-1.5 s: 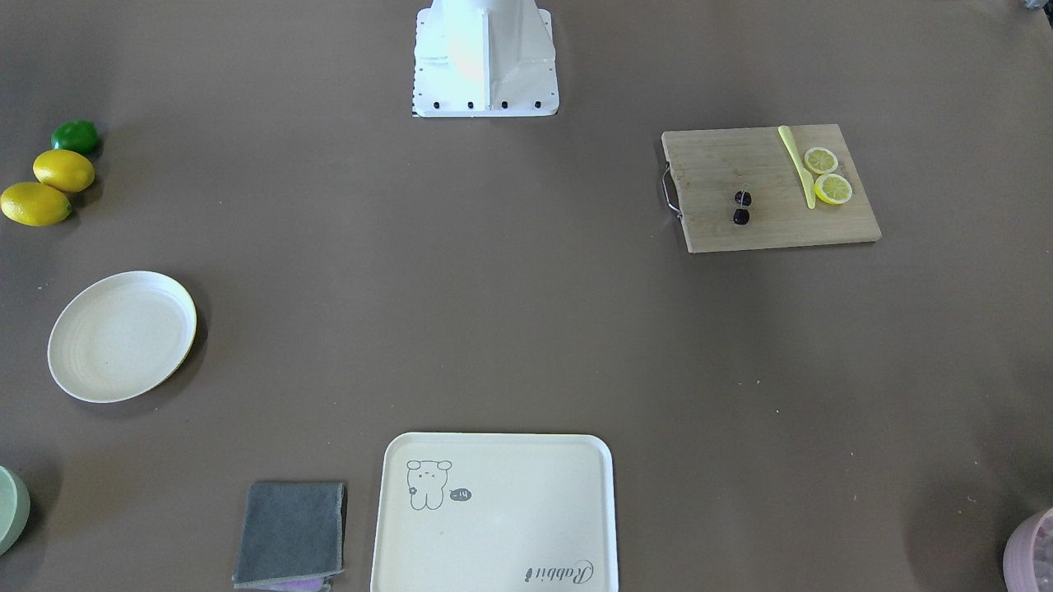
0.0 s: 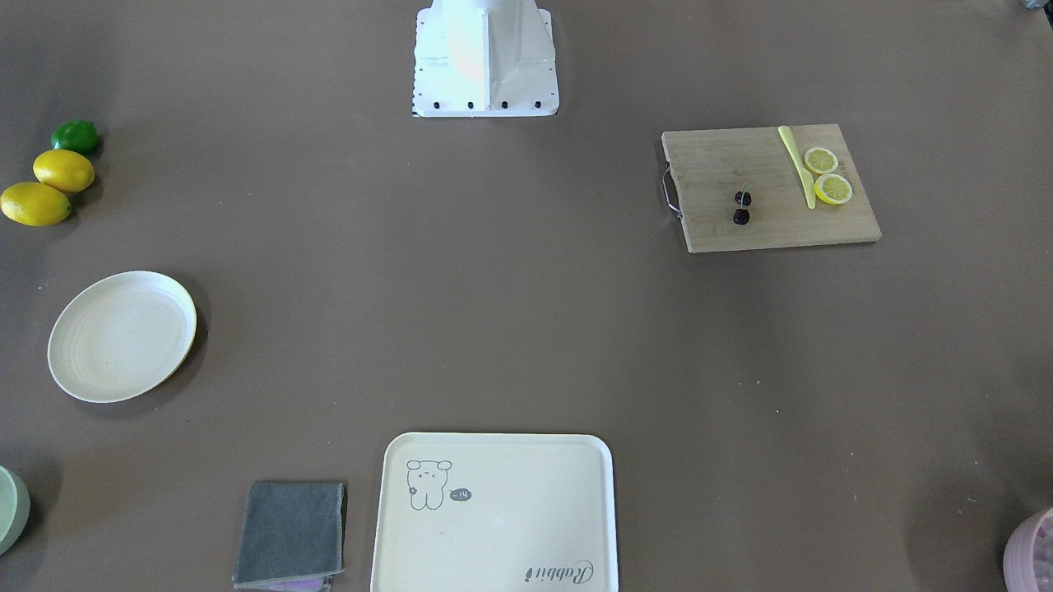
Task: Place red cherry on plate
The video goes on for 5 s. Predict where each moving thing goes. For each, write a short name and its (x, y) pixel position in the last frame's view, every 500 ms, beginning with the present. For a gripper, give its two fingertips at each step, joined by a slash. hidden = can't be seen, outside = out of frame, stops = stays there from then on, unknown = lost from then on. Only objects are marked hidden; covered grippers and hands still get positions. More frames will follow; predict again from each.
round cream plate: (122, 335) (122, 335) (122, 335) (122, 335) (133, 337) (157, 341) (182, 345) (323, 324) (433, 293) (467, 285) (501, 277)
robot's right gripper: outside outside outside (38, 314)/outside (83, 329)/(35, 331) (89, 332)/(72, 331) (126, 331)/(124, 331) (271, 315)/(269, 315) (398, 264)/(396, 264) (453, 245)/(451, 244) (475, 251)/(465, 249)

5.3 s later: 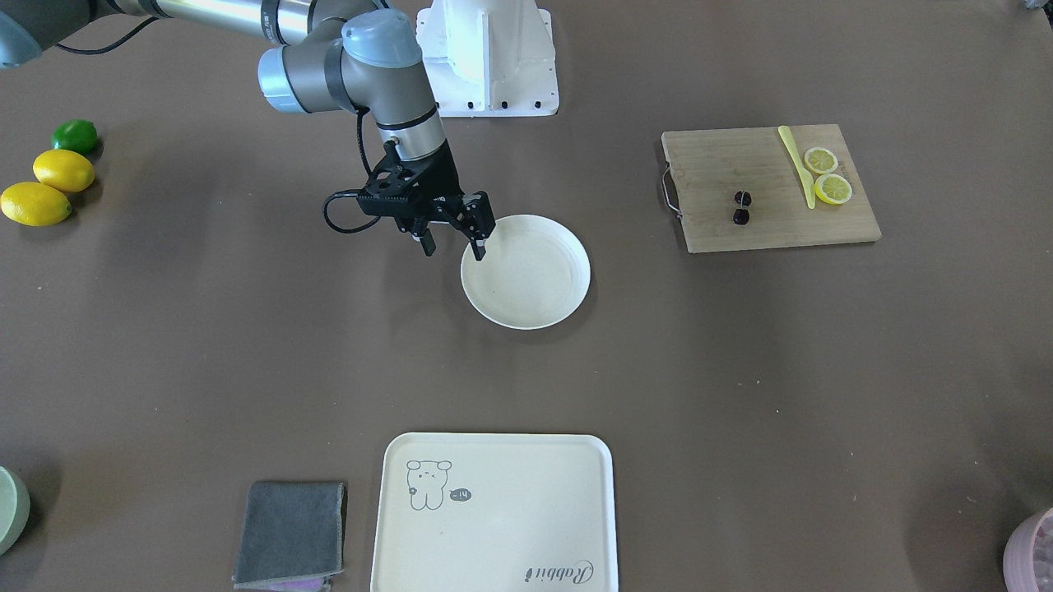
pair of dark red cherries: (742, 207) (742, 207) (742, 207) (742, 207) (742, 207) (731, 211) (700, 221) (669, 231) (592, 261) (539, 277) (512, 285)
robot's left gripper: outside (1017, 220)/(953, 199) (857, 214)/(799, 198) (783, 206)/(732, 196) (763, 197)/(733, 191) (751, 194)/(741, 192) (742, 191)/(741, 191) (684, 209)/(683, 208) (596, 247)/(595, 247) (528, 254)/(525, 253) (545, 253)/(506, 247)
robot's right gripper: (480, 255)/(438, 251) (359, 275)/(298, 271) (143, 288)/(68, 292) outside outside outside outside outside outside stops

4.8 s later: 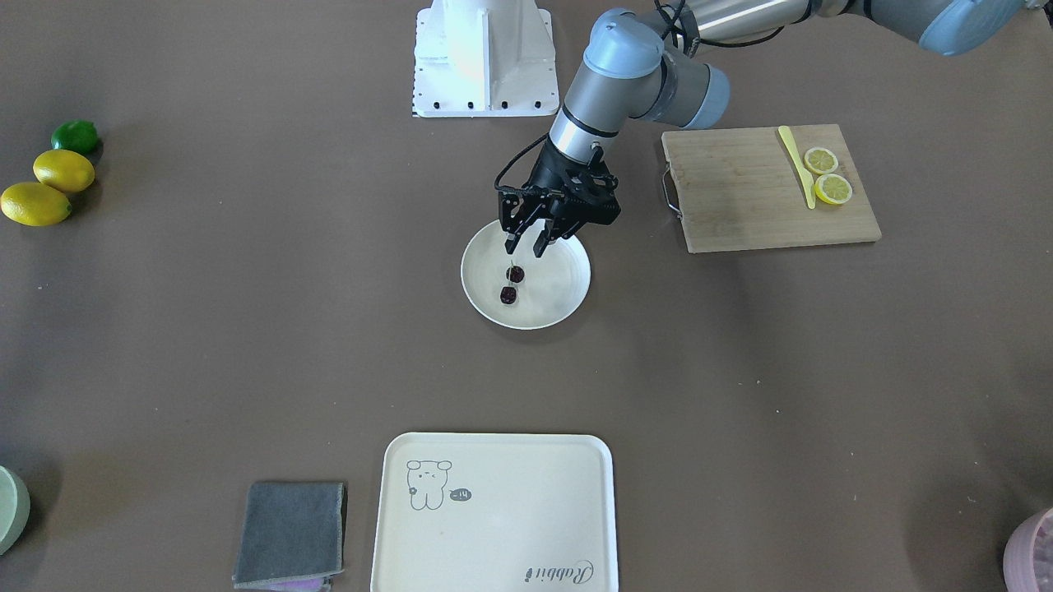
robot's left gripper: (533, 256)/(511, 253) (593, 230)/(535, 223) (800, 198)/(728, 188) outside/(1034, 186) outside outside outside outside outside stops

